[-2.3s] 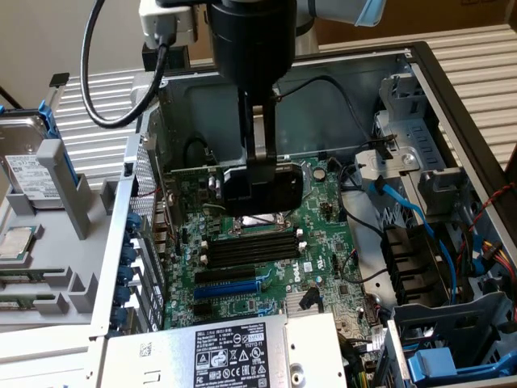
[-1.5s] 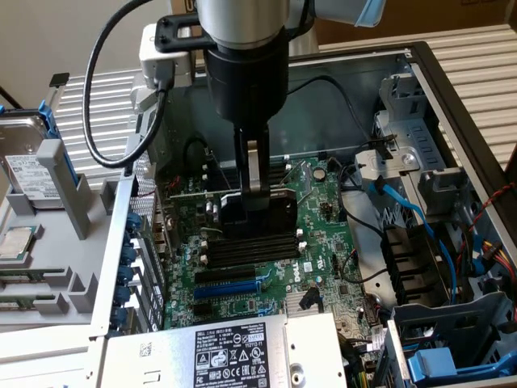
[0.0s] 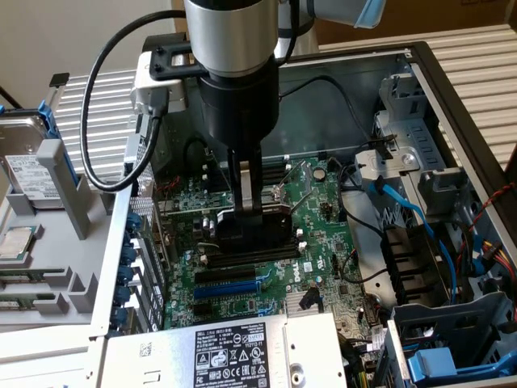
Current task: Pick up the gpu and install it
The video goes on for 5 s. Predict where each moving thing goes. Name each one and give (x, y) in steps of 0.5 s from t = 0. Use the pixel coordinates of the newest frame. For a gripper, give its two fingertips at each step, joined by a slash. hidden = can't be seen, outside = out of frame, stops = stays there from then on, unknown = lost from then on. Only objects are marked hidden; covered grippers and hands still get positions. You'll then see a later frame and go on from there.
graphics card with black cooler: (231, 230) (231, 231) (230, 232) (230, 235) (228, 238) (227, 242) stops
black two-finger gripper: (250, 226)/(249, 213) (249, 226)/(249, 214) (248, 227)/(248, 215) (247, 230)/(246, 218) (246, 234)/(245, 221) (243, 238)/(243, 226) (242, 240)/(242, 228) (243, 241)/(243, 229) stops

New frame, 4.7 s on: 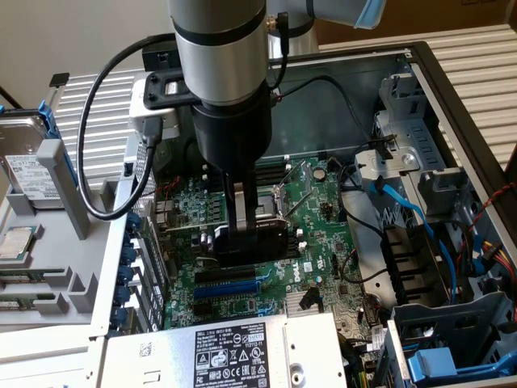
graphics card with black cooler: (228, 245) (227, 245) (226, 246) (225, 246) (224, 247) (224, 248) (222, 249) (221, 249) stops
black two-finger gripper: (243, 244)/(243, 232) (242, 245)/(242, 233) (240, 246)/(240, 234) (239, 247)/(239, 235) (238, 248)/(238, 236) (237, 249)/(237, 237) (235, 250)/(235, 238) (234, 251)/(234, 239) (232, 252)/(232, 240) stops

